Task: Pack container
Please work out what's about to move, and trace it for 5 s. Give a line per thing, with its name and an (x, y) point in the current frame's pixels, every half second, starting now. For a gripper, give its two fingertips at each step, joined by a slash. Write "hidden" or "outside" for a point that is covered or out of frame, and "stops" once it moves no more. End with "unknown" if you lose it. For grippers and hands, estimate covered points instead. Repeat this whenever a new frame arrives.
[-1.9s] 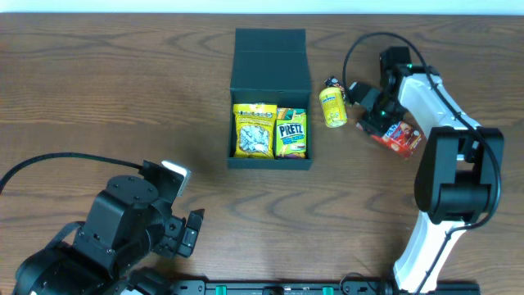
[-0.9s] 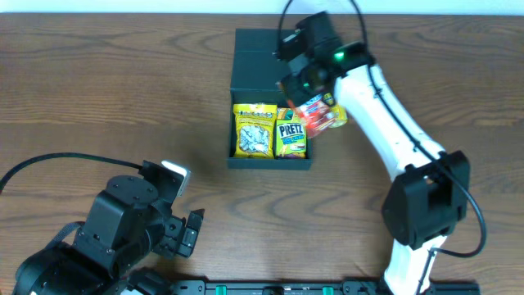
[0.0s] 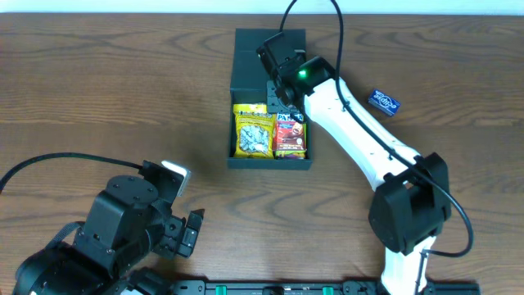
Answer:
right gripper: (273, 113)/(305, 116) (273, 115)/(305, 118) (271, 111)/(306, 113) (267, 110)/(303, 112) (265, 119)/(289, 118) (270, 122)/(290, 120) (278, 102)/(308, 102) (330, 87)/(367, 89) (348, 91)/(386, 91) (331, 100)/(366, 98) (326, 104)/(359, 101)

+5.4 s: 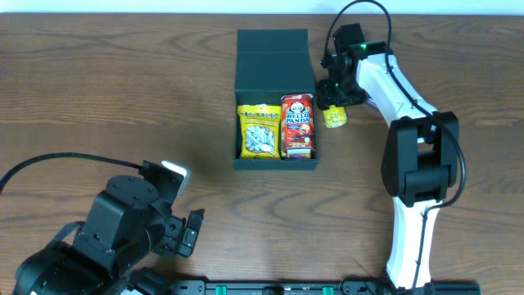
yellow candy bottle: (333, 107) (334, 109) (338, 89) (288, 58) (275, 85) (261, 111) stops
right gripper: (322, 107)/(354, 103) (321, 112)/(349, 108) (324, 93)/(351, 88) (287, 74)/(295, 48) (273, 100)/(279, 73) (259, 125)/(263, 97) (259, 110)/(270, 79) (296, 79)/(313, 86) (319, 75)/(336, 91) (325, 80)/(340, 94) (327, 86)/(342, 97)

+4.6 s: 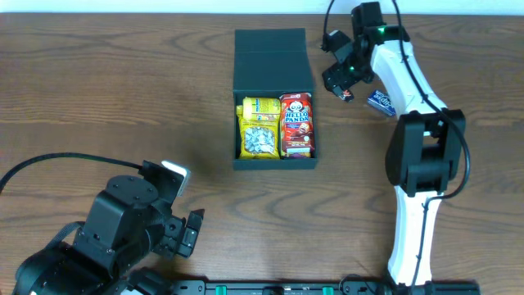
small dark chocolate bar: (339, 88) (339, 88) (339, 89) (338, 90) (337, 91) (322, 89) (293, 113) (276, 131) stops
right gripper: (326, 81)/(341, 94) (327, 88)/(343, 97) (329, 91)/(344, 99) (331, 90)/(343, 98) (332, 89)/(343, 98) (317, 89)/(329, 91) (286, 113)/(301, 113) (268, 127)/(288, 127) (314, 103)/(340, 102) (371, 84)/(391, 93) (380, 92)/(396, 107)

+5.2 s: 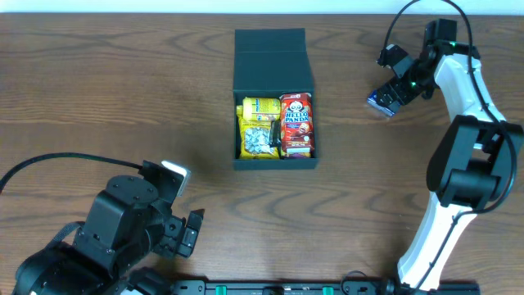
blue Eclipse gum pack: (383, 102) (383, 102) (383, 102) (353, 89) (321, 75) (288, 96) (261, 132) stops
left gripper: (201, 211)/(147, 193) (201, 211)/(147, 193) (201, 211)/(147, 193) (201, 211)/(147, 193) (201, 211)/(147, 193) (201, 211)/(147, 193) (201, 211)/(147, 193) (201, 210)/(147, 193) (201, 203)/(150, 187) (215, 147)/(171, 137) (218, 88)/(196, 81)
right gripper: (376, 99)/(392, 113) (370, 105)/(387, 116) (374, 101)/(389, 111) (344, 87)/(360, 96) (312, 72)/(329, 80) (278, 93)/(297, 99) (249, 131)/(272, 133) (252, 127)/(282, 130) (284, 97)/(315, 103) (327, 73)/(351, 76) (339, 60)/(350, 63)

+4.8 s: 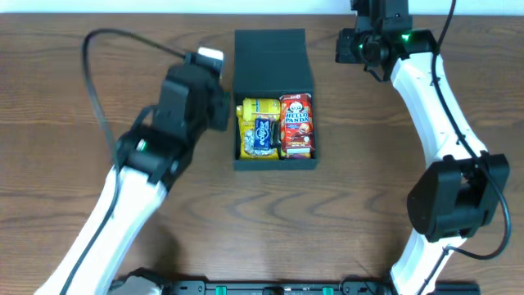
dark green box with hinged lid: (274, 101) (274, 101) (274, 101) (274, 97) (273, 89) (273, 83) (273, 88) (273, 112) (273, 128) stops
left gripper: (227, 94)/(192, 88) (204, 78)/(201, 72) (221, 77)/(219, 74) (232, 72)/(230, 69) (232, 58)/(231, 54) (231, 47)/(230, 43) (231, 58)/(230, 55) (236, 70)/(235, 68) (227, 75)/(226, 73) (201, 102)/(200, 99) (188, 171)/(186, 167)
right gripper: (337, 60)/(354, 61) (341, 60)/(344, 66) (323, 68)/(325, 72) (312, 69)/(314, 74) (313, 60)/(314, 68) (314, 52)/(314, 64) (315, 55)/(316, 66) (306, 54)/(307, 61) (302, 44)/(303, 47) (327, 39)/(329, 44) (351, 68)/(354, 86)

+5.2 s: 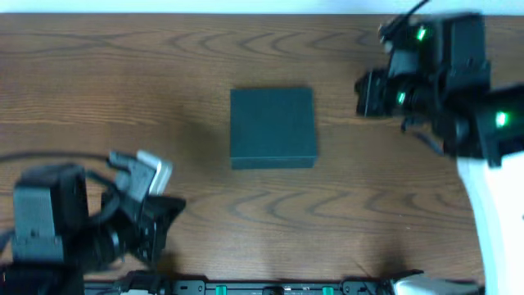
left gripper: (185, 205)/(183, 201) (205, 246)/(182, 232) (206, 245)/(163, 228) (187, 219)/(134, 208) (170, 181)/(111, 182) (167, 174)/(108, 180) (165, 171)/(107, 180) stops
right gripper: (357, 87)/(360, 112) (354, 206)/(366, 239) (342, 220)/(355, 254) (341, 220)/(355, 254) (341, 220)/(355, 254) (341, 220)/(355, 254) (341, 220)/(355, 254) (341, 220)/(355, 254) (340, 218)/(375, 216) (330, 217)/(370, 206) (327, 218)/(367, 205)

